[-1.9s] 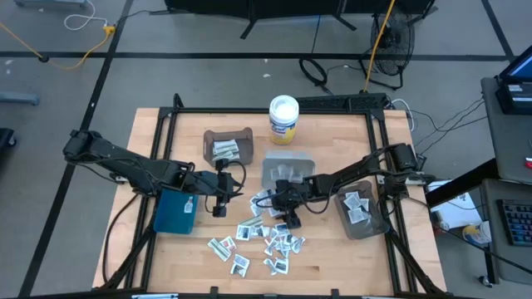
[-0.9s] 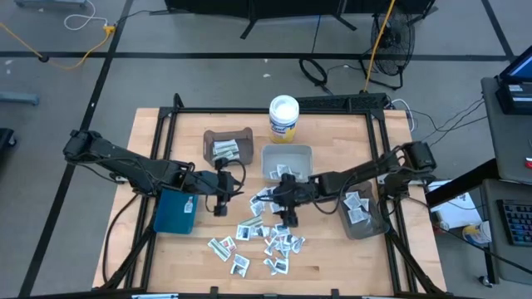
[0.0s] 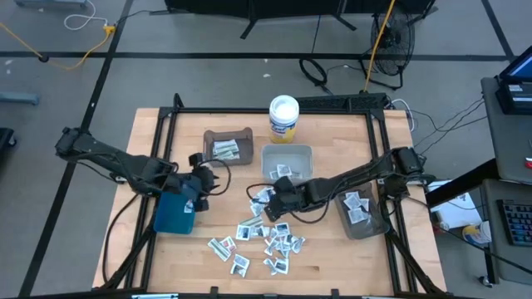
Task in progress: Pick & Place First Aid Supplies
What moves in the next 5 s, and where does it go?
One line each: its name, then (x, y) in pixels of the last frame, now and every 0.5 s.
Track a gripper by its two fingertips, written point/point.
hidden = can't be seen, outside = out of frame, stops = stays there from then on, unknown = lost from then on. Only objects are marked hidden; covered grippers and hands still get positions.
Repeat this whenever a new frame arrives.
robot's left gripper: (220, 178)/(221, 184) (203, 185)/(203, 192) stops
robot's right gripper: (271, 205)/(283, 198) (258, 209)/(268, 203) (265, 208)/(275, 203) (268, 207)/(278, 203) (269, 211)/(279, 206) (277, 219)/(287, 214) (295, 216)/(306, 211) (299, 214)/(309, 210) (301, 213)/(311, 208) (300, 215)/(310, 210) (295, 217)/(305, 211)

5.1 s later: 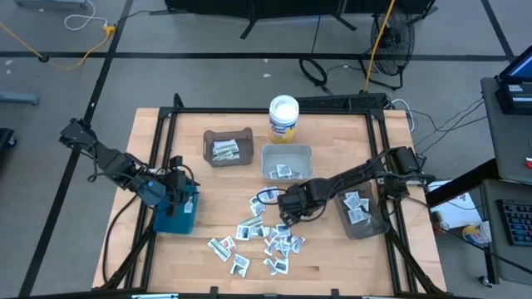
robot's right gripper: (295, 217)/(305, 211) (293, 218)/(308, 210) (297, 209)/(312, 202) (300, 212)/(315, 205) (300, 215)/(314, 208) (302, 216)/(314, 210) (302, 216)/(313, 211) (299, 211)/(309, 206) (297, 211)/(307, 206) (304, 207)/(314, 202) (327, 208)/(335, 205)

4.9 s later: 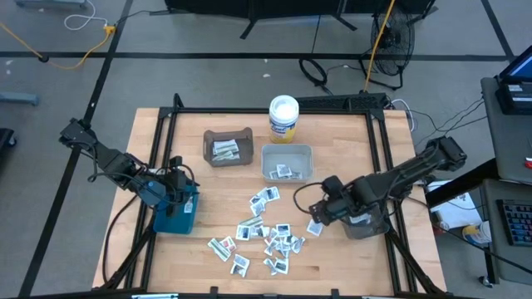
large white wipe packet: (315, 227) hidden hidden hidden hidden hidden hidden hidden (294, 213) stops
robot's right gripper: (323, 207)/(332, 204) (298, 227)/(303, 220) (312, 230)/(315, 224) (315, 230)/(317, 223) (316, 232)/(318, 226) (320, 230)/(320, 228) (312, 226)/(312, 225) (303, 213)/(303, 212) (292, 209)/(293, 208) (285, 220)/(287, 206) (290, 221)/(292, 206)

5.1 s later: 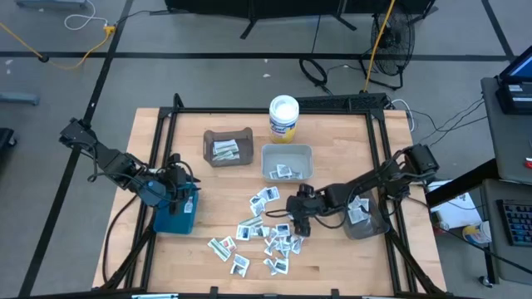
large white wipe packet: (294, 214) (294, 214) hidden hidden hidden hidden hidden hidden (351, 199) stops
robot's right gripper: (290, 220)/(292, 206) (291, 221)/(293, 207) (304, 219)/(306, 208) (304, 218)/(305, 213) (301, 216)/(301, 215) (302, 219)/(302, 219) (309, 216)/(309, 215) (341, 205)/(341, 205) (358, 198)/(359, 198) (353, 202)/(356, 201) (348, 203)/(353, 201)

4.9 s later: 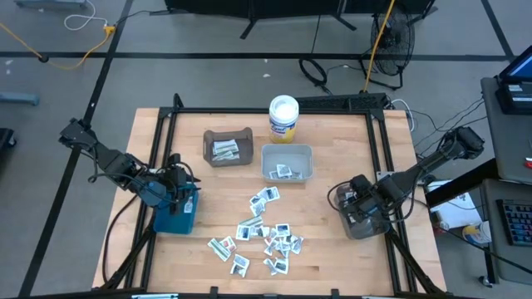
square white and blue packet: (283, 229) (283, 229) (283, 229) (283, 229) (283, 229) (283, 229) (282, 228) (282, 226) (285, 224) (286, 222) (287, 219)
robot's left gripper: (203, 181)/(203, 188) (205, 174)/(206, 181) (210, 179)/(211, 187) (231, 207)/(231, 215) (240, 212)/(241, 219) (243, 214)/(243, 221) stops
robot's right gripper: (352, 204)/(357, 202) (319, 198)/(320, 193) (309, 220)/(307, 215) (306, 237)/(302, 229) (303, 242)/(299, 234) (293, 248)/(288, 240) (290, 250)/(284, 238) (292, 244)/(287, 232) (298, 240)/(293, 227) stops

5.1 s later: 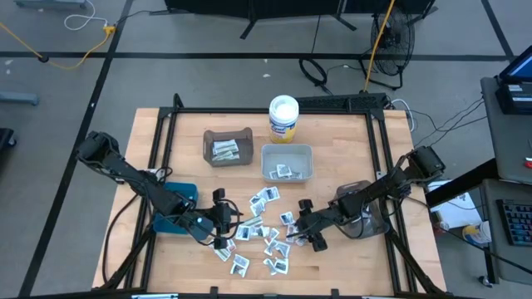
small white ointment packet: (295, 232) (296, 233) (296, 232) (297, 231) (295, 223) (290, 196) (290, 176) (290, 160) (288, 164) (288, 165) (287, 170)
robot's right gripper: (299, 237)/(296, 226) (299, 235)/(296, 227) (298, 233)/(296, 228) (298, 233)/(296, 228) (294, 226)/(292, 221) (286, 201)/(286, 195) (283, 168)/(284, 163) (285, 161)/(286, 156) (284, 162)/(285, 158) stops

